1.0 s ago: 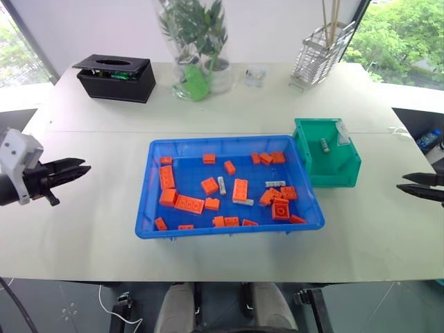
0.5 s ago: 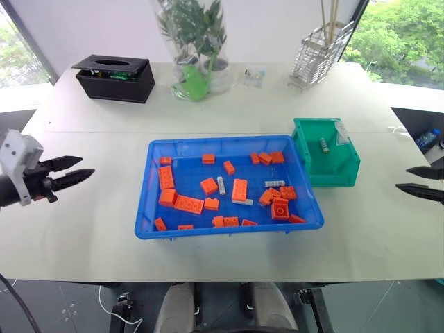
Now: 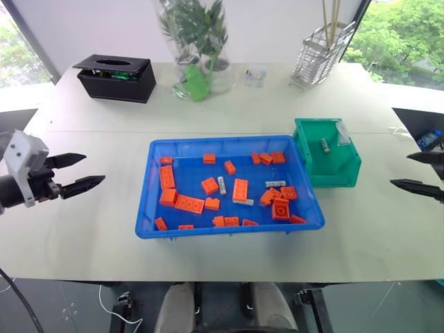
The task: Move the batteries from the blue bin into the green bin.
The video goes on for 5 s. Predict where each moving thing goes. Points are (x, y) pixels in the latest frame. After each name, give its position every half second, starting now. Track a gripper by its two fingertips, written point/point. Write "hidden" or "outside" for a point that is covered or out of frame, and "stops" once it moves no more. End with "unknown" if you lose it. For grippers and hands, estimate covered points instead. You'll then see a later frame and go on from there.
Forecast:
gray battery: (221, 185) (221, 185) (221, 185) (221, 185) (224, 174) (246, 139) (321, 164) (328, 165) (330, 166) stops
gray battery: (243, 201) (243, 201) (243, 201) (243, 201) (242, 200) (242, 200) (242, 200) (241, 200) (241, 200) (241, 200) (305, 146)
left gripper: (87, 156)/(105, 177) (95, 148)/(113, 171) (150, 161)/(153, 195) (162, 168)/(162, 203) (167, 167)/(168, 203) (174, 167)/(175, 203) (182, 163)/(182, 198) (185, 161)/(185, 196) (187, 159)/(187, 194) (188, 157)/(189, 193) (191, 157)/(192, 192)
right gripper: (407, 156)/(390, 181) (386, 136)/(373, 164) (234, 144)/(243, 176) (217, 171)/(223, 199) (222, 161)/(225, 186) (248, 128)/(245, 148) (334, 132)/(317, 156) (307, 148)/(295, 165) (273, 176)/(267, 187) (247, 198)/(244, 205) (312, 146)/(307, 152)

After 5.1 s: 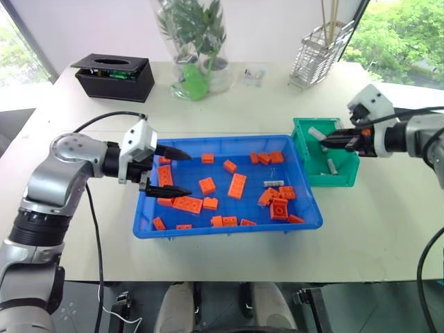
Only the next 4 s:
gray battery: (318, 135) (324, 166) hidden hidden (323, 164) hidden hidden (318, 164) (316, 165)
gray battery: (275, 184) (275, 184) (274, 183) (272, 180) (273, 177) (272, 176) (278, 174) (310, 161) (318, 160)
left gripper: (192, 157)/(192, 192) (194, 160)/(195, 194) (194, 160)/(195, 194) (192, 160)/(194, 194) (192, 157)/(194, 191) (196, 151)/(197, 185) (192, 154)/(194, 188) (178, 152)/(183, 185) (168, 149)/(174, 180)
right gripper: (325, 136)/(319, 142) (301, 133)/(292, 160) (277, 166)/(273, 188) (272, 165)/(271, 176) (271, 148)/(269, 155) (265, 166)/(264, 180) (273, 167)/(269, 176) (318, 137)/(305, 153) (336, 125)/(318, 146)

